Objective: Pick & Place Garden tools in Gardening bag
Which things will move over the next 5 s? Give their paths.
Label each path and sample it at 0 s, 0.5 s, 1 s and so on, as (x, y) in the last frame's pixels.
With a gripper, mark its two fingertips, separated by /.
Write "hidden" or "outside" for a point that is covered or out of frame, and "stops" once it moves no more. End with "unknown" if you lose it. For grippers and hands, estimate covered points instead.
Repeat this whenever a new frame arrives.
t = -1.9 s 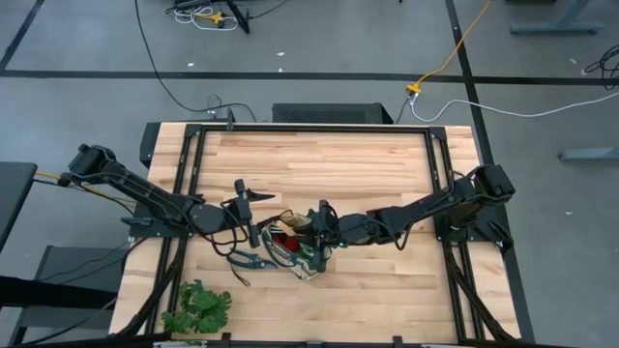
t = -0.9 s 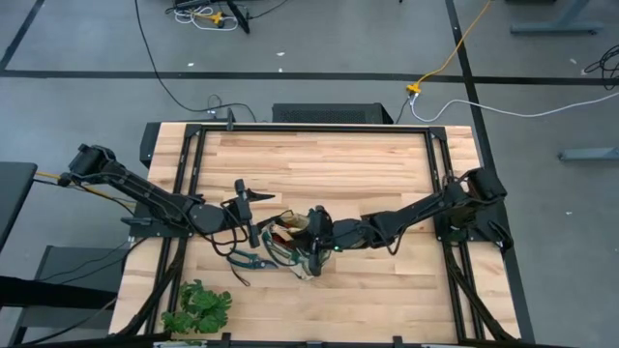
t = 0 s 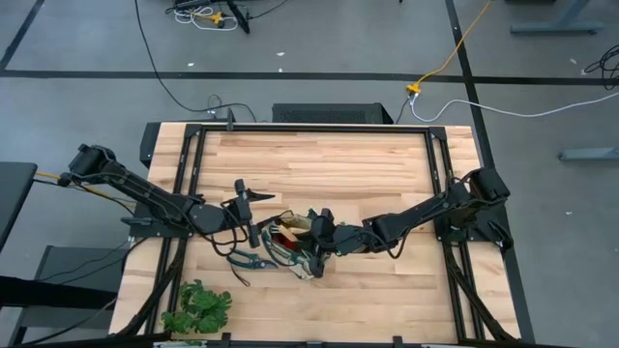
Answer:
robot's left gripper: (275, 197)/(280, 215) (275, 197)/(280, 215) (275, 197)/(280, 215) (275, 205)/(278, 224) (250, 227)/(249, 247) (239, 245)/(236, 260) (238, 240)/(237, 253) (238, 243)/(237, 256) (243, 247)/(242, 260) (245, 249)/(244, 257) (244, 252)/(243, 255)

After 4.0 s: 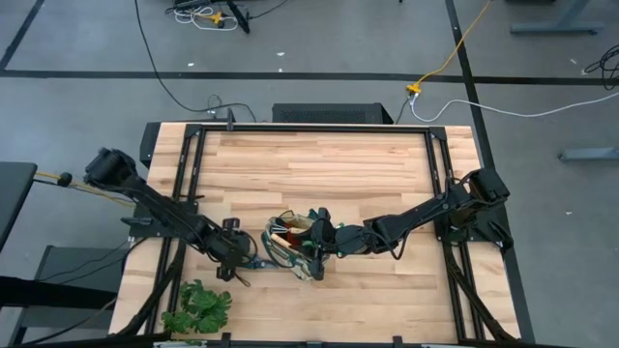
teal pruning shears: (253, 261) (250, 258) (246, 255) (243, 252) (251, 242) (258, 232) (269, 226) (285, 226) (300, 226) (302, 232) (300, 236)
robot's left gripper: (243, 247)/(242, 260) (245, 249)/(244, 257) (244, 252)/(243, 255) (236, 246)/(236, 249) (230, 235)/(230, 238) (226, 215)/(226, 219) (246, 211)/(245, 215) (269, 202)/(267, 204) (285, 207)/(282, 209) (292, 218)/(289, 219) (296, 221)/(293, 222)
robot's right gripper: (289, 247)/(291, 239) (289, 247)/(291, 239) (289, 247)/(291, 239) (290, 244)/(291, 235) (291, 241)/(292, 232) (299, 230)/(302, 222) (313, 224)/(316, 216) (325, 217)/(328, 210) stops

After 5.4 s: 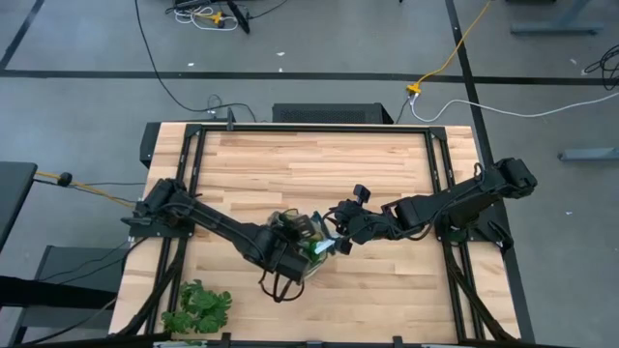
robot's left gripper: (294, 226)/(290, 227) (294, 224)/(290, 226) (294, 224)/(289, 226) (299, 207)/(291, 213) (282, 196)/(277, 209) (263, 180)/(261, 194) (251, 183)/(251, 197) (256, 194)/(256, 206) (254, 199)/(255, 211) (254, 202)/(254, 214) (253, 208)/(253, 219)
robot's right gripper: (326, 218)/(329, 210) (326, 218)/(329, 210) (326, 218)/(329, 210) (326, 218)/(329, 210) (328, 212)/(331, 204) (347, 198)/(351, 190) (367, 196)/(370, 188) (375, 200)/(377, 194) (376, 202)/(378, 196) stops

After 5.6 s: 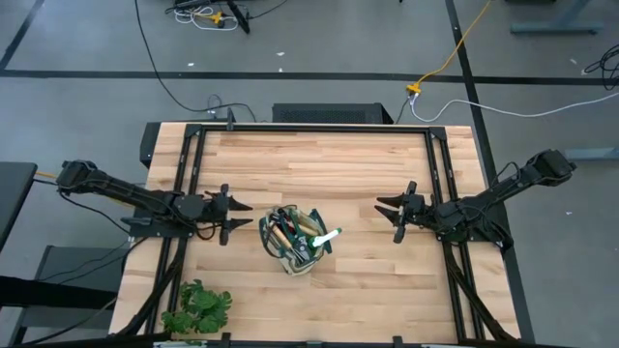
robot's left gripper: (252, 209)/(253, 220) (252, 209)/(253, 220) (250, 204)/(250, 215) (246, 199)/(245, 210) (239, 191)/(238, 202) stops
robot's right gripper: (374, 206)/(377, 199) (377, 205)/(379, 198) (384, 188)/(387, 182) (408, 157)/(411, 153) (426, 146)/(428, 143) stops

